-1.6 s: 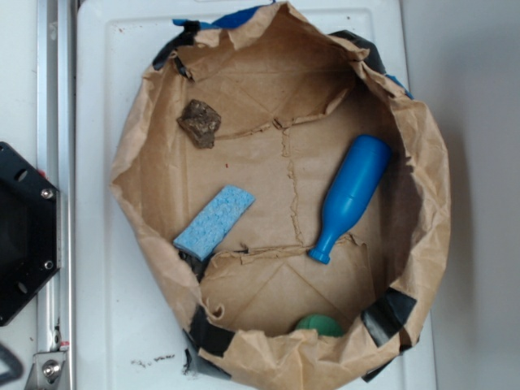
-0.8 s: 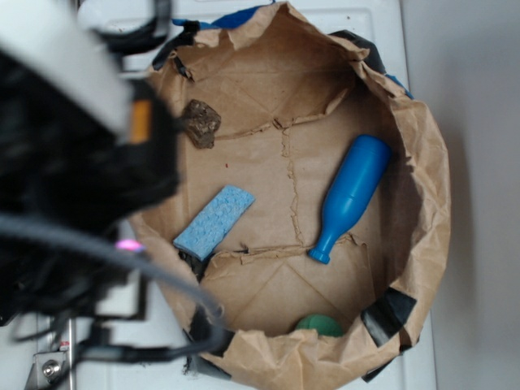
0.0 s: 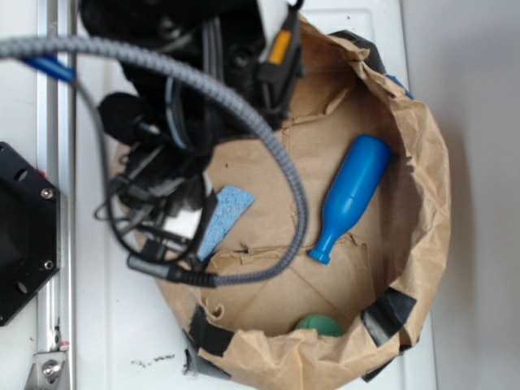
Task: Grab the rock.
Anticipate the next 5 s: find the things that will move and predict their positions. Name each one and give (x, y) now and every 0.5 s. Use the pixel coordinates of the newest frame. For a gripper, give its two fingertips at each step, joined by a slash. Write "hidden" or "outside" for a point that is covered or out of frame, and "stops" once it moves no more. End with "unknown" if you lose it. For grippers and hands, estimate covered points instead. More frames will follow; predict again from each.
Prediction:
light blue sponge: (214, 222) (214, 222) (214, 222) (214, 222) (214, 222) (215, 222) (222, 219) (225, 214) stops
robot's right gripper: (246, 117)/(204, 223) (265, 107)/(238, 204) (292, 107)/(274, 183) (232, 119)/(201, 191) (236, 118)/(205, 189) (228, 122)/(199, 188) (229, 131)/(207, 185) (222, 146)/(210, 179) (222, 153)/(213, 177) (226, 133)/(210, 175) (216, 107)/(189, 174)

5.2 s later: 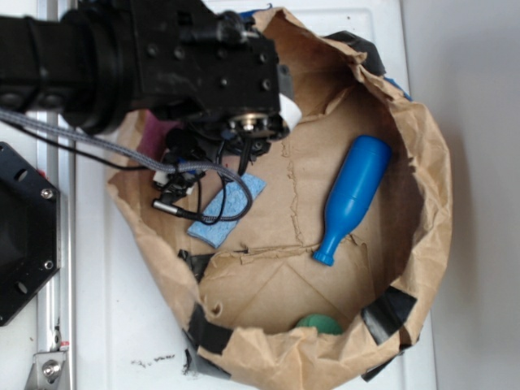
light blue sponge: (227, 210) (227, 210) (227, 210) (232, 209) (220, 209) (214, 209) (214, 209) (215, 208) (218, 206) stops
robot's right gripper: (213, 106)/(186, 172) (198, 129)/(175, 194) (203, 136)/(186, 201) (223, 128)/(207, 192) (212, 126)/(193, 189) (179, 139)/(154, 202) (171, 140)/(147, 204) (184, 143)/(164, 206) (192, 147)/(178, 200) (198, 147)/(185, 201) (221, 129)/(212, 194)

